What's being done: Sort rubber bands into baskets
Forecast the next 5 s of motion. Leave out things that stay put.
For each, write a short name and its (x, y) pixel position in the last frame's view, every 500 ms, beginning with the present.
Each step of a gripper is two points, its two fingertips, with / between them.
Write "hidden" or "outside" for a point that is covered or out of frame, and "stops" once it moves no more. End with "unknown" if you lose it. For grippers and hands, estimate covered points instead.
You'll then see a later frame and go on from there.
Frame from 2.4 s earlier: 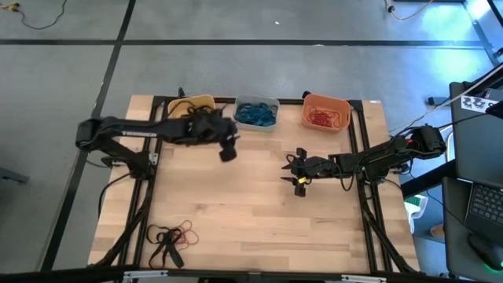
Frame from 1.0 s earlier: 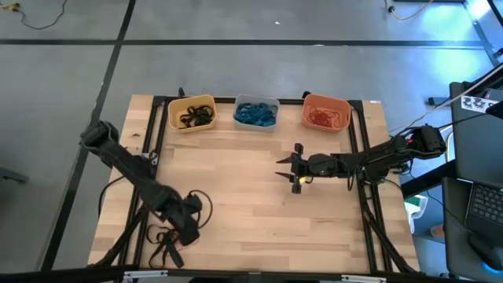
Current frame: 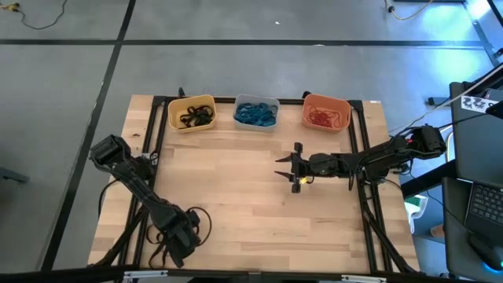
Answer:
black rubber band: (159, 234) hidden hidden hidden hidden hidden hidden hidden hidden (195, 117) (195, 117)
robot's left gripper: (176, 235)/(179, 240) (179, 237)/(180, 238) (186, 212)/(186, 213) (202, 174)/(203, 174) (202, 132)/(202, 133) (188, 105)/(189, 105) (187, 103)/(188, 103) (185, 106)/(189, 109) (186, 118)/(193, 125) (198, 162)/(202, 170) (209, 193)/(210, 203)

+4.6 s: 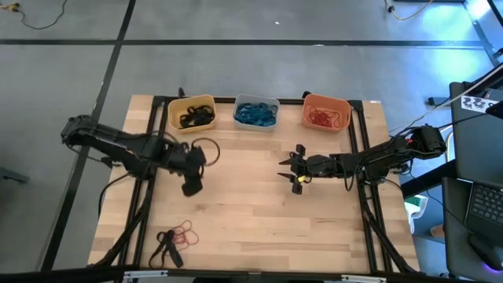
thin black rubber band: (168, 240) (168, 240) (168, 240) hidden hidden (182, 248) stops
robot's left gripper: (199, 168)/(202, 176) (207, 197)/(209, 206) (195, 218)/(199, 227) (171, 235)/(177, 242) (168, 233)/(174, 240) (169, 234)/(170, 236) (173, 228)/(173, 228) (194, 184)/(194, 184) (200, 146)/(200, 146) (195, 118)/(195, 119) (188, 102)/(188, 102)

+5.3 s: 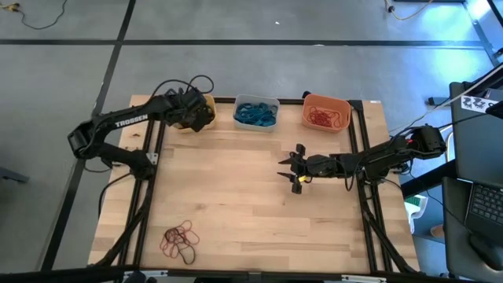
thin black rubber band: (182, 248) (182, 248) (182, 248) (182, 248) (182, 248) (182, 248) (182, 246) (190, 226) (202, 186) hidden hidden
robot's left gripper: (187, 107)/(191, 110) (192, 131)/(197, 138) (202, 168)/(204, 177) (198, 212)/(198, 221) (180, 227)/(182, 236) (174, 226)/(175, 235) (176, 229)/(176, 230) (189, 212)/(189, 212) (202, 174)/(202, 174) (201, 128)/(201, 129) (182, 100)/(183, 100)

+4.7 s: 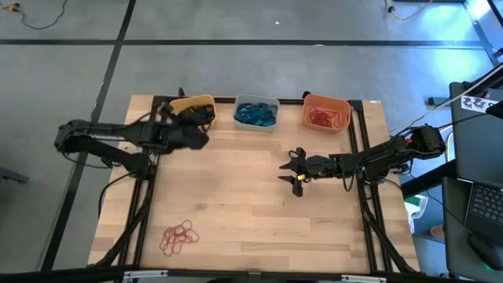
robot's left gripper: (195, 115)/(196, 115) (176, 95)/(177, 96) (180, 101)/(180, 101) (185, 111)/(190, 115) (199, 115)/(204, 120) (208, 152)/(210, 160) (206, 185)/(207, 193) (208, 214)/(208, 223) (198, 227)/(197, 236) (190, 227)/(190, 233) (193, 228)/(193, 228)

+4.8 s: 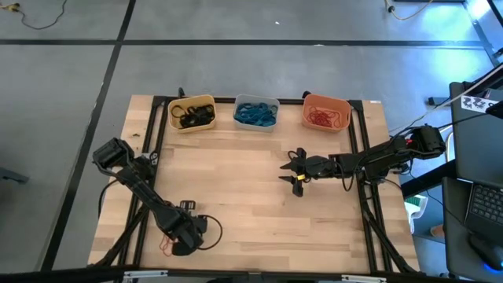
robot's left gripper: (191, 229)/(190, 230) (209, 219)/(209, 219) (232, 192)/(232, 192) (252, 174)/(252, 174) (266, 170)/(266, 171) (267, 172)/(267, 173) (267, 173)/(267, 174) (251, 171)/(252, 178) (248, 166)/(249, 173) stops
robot's right gripper: (279, 177)/(280, 169) (278, 177)/(280, 168) (275, 176)/(276, 167) (272, 181)/(272, 166) (265, 182)/(264, 168) (261, 178)/(261, 173) (261, 176)/(261, 176) (274, 160)/(274, 160) (304, 119)/(304, 119) (322, 99)/(322, 99) (321, 107)/(323, 106)

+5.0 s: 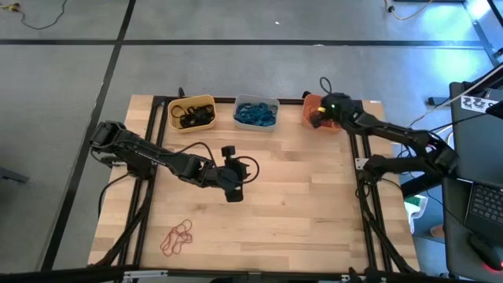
red rubber band: (180, 237) (180, 237) (180, 237) hidden hidden hidden hidden hidden hidden (219, 215) (236, 210)
robot's left gripper: (249, 166)/(250, 173) (249, 166)/(250, 173) (250, 168)/(251, 175) (243, 198)/(243, 206) (209, 223)/(209, 230) (199, 232)/(198, 239) (190, 231)/(190, 238) (191, 233)/(191, 235) (197, 235)/(197, 235) (218, 213)/(218, 213) (239, 197)/(239, 198)
robot's right gripper: (321, 107)/(323, 106) (313, 116)/(320, 110) (288, 154)/(290, 145) (287, 175)/(288, 165) stops

